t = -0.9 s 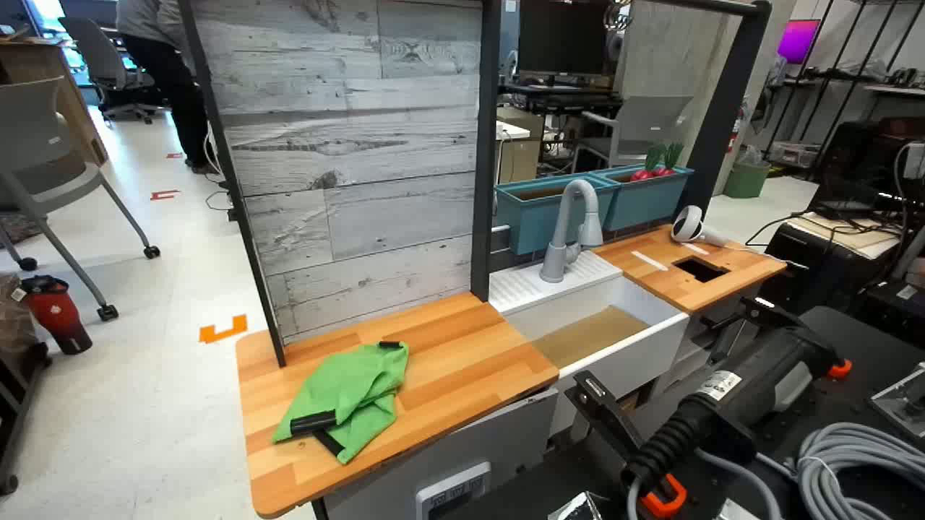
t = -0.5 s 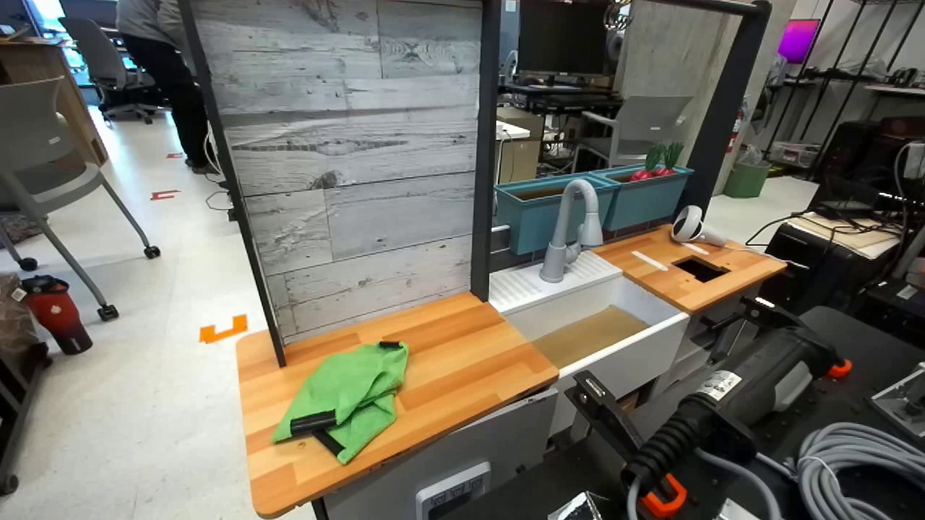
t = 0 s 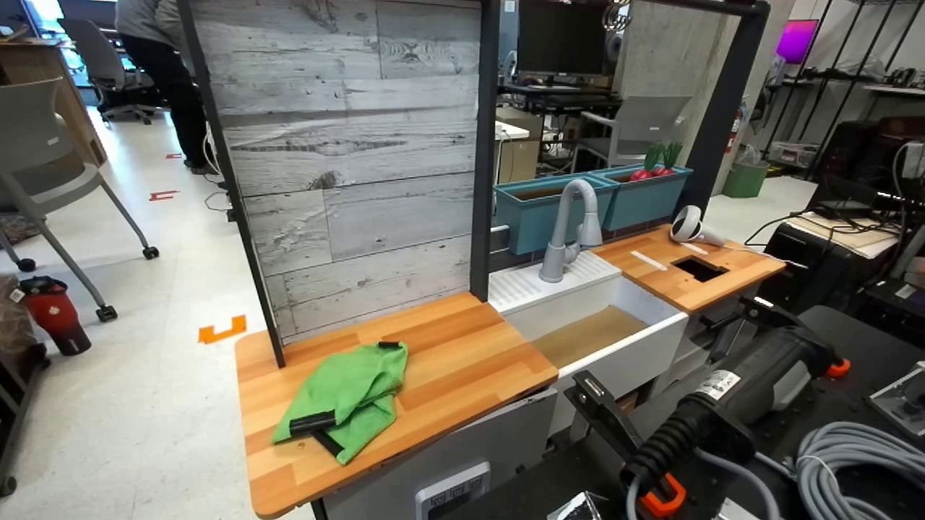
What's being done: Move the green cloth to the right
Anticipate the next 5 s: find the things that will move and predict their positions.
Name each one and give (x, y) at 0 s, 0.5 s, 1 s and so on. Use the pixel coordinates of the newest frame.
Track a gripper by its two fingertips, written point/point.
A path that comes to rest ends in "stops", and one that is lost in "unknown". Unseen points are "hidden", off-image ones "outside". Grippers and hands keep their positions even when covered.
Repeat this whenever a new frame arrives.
green cloth: (345, 399) (345, 399) (345, 399) (345, 399) (345, 399) (345, 399) (345, 399) (347, 398) (360, 393) (394, 376) (439, 357)
gripper: (740, 2)/outside (586, 189)/(504, 200) (568, 198)/(487, 210) (525, 230)/(438, 242) (457, 294)/(374, 316) (394, 327)/(316, 351) (362, 356)/(286, 378) (362, 379)/(288, 399) (381, 380)/(312, 398) (411, 364)/(349, 378) (461, 349)/(405, 356)

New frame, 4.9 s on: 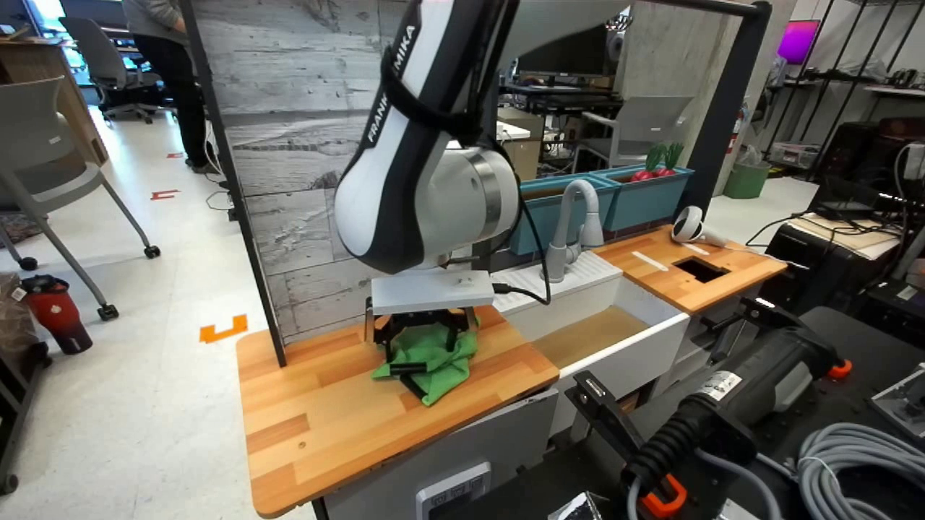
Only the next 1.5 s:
green cloth: (429, 360) (463, 349) (476, 348) (476, 348)
gripper: (449, 352)/(392, 360) (485, 346)/(430, 349) (497, 326)/(440, 324) (499, 296)/(435, 290)

